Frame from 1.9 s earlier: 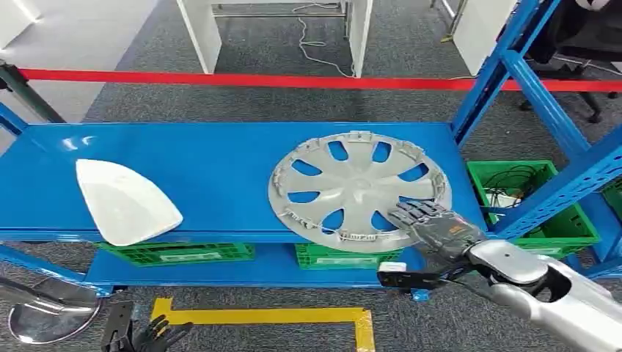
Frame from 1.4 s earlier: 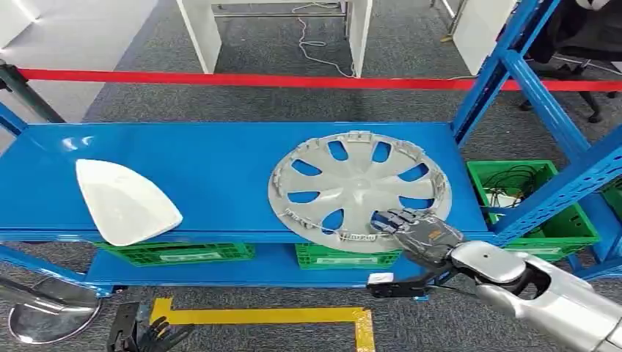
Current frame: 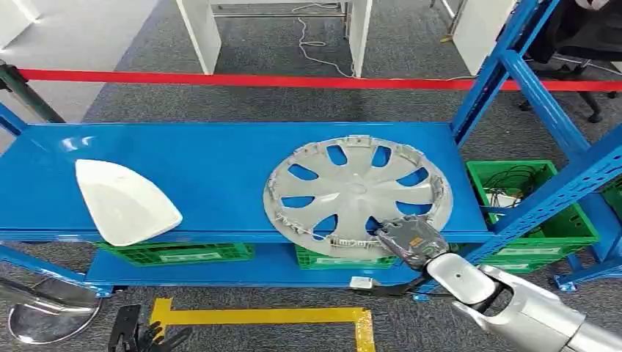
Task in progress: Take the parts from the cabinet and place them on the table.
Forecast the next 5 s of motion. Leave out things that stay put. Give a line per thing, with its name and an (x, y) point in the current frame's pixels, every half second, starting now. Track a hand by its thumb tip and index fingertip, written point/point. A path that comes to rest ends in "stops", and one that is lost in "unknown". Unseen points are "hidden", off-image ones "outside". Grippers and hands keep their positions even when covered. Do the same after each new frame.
grey plastic hubcap: (358, 197) (345, 236) (333, 274) (365, 258) (425, 205) (420, 200) (399, 207) (382, 211) (369, 211) (355, 213) (354, 222)
right robot hand: (383, 245)/(375, 232) (420, 269)/(415, 239) (457, 294)/(454, 246) (477, 290)/(482, 245) (487, 268)/(501, 239) (478, 265)/(500, 240) (465, 267)/(493, 242) (454, 267)/(486, 243) (444, 267)/(479, 244) (434, 267)/(472, 245) (434, 274)/(472, 250)

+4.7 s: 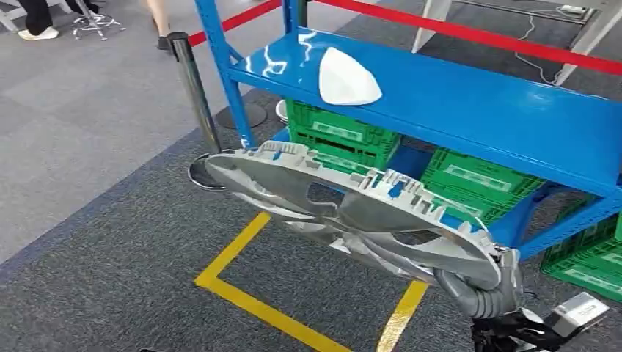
grey plastic hubcap: (352, 215) (354, 226) (355, 231) (350, 233) (339, 231) (342, 239) (337, 244) (333, 240) (315, 245) (300, 256) (293, 258)
right robot hand: (431, 268)/(470, 246) (435, 277)/(473, 252) (436, 280)/(474, 254) (432, 280)/(473, 255) (425, 277)/(467, 252) (429, 284)/(470, 256) (425, 289)/(467, 261) (418, 286)/(458, 258) (403, 288)/(433, 255) (398, 293)/(410, 256) (396, 294)/(398, 252)

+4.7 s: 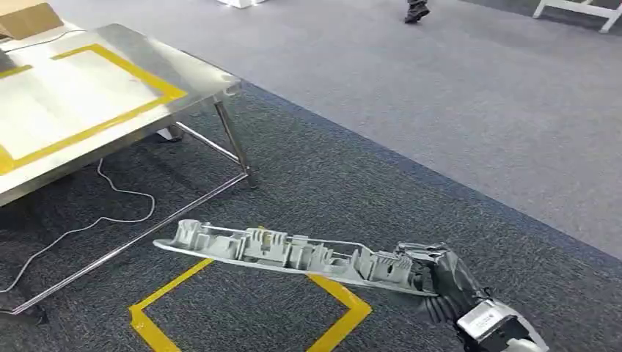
grey plastic hubcap: (295, 259) (290, 257) (286, 256) (279, 258) (268, 264) (266, 262) (269, 255) (274, 246) (282, 236) (289, 226) (287, 222)
right robot hand: (398, 295)/(400, 254) (394, 294)/(395, 250) (391, 294)/(391, 248) (386, 295)/(383, 249) (375, 297)/(369, 251) (370, 295)/(367, 250) (372, 290)/(371, 246) (374, 283)/(377, 241) (375, 276)/(385, 236) (377, 268)/(392, 231) (374, 264)/(393, 228)

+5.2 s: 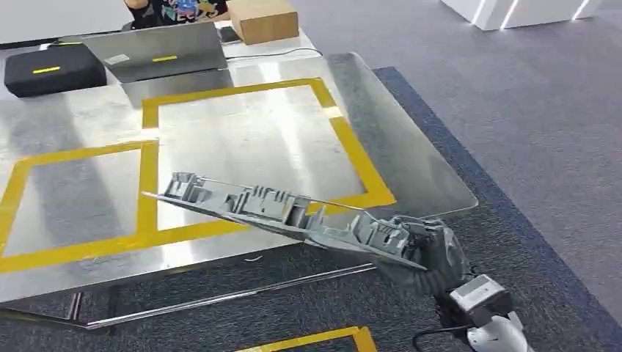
grey plastic hubcap: (285, 222) (256, 216) (241, 209) (257, 182) (271, 167) (277, 162) (276, 163) (273, 167) (272, 165) (280, 156) (283, 159)
right robot hand: (372, 263)/(391, 227) (348, 243)/(354, 202) (317, 224)/(311, 190) (313, 201)/(304, 174) (312, 187)/(304, 165) (311, 184)/(304, 164) (308, 189)/(299, 168) (302, 200)/(290, 178) (299, 200)/(285, 176) (302, 191)/(286, 156) (300, 196)/(283, 166)

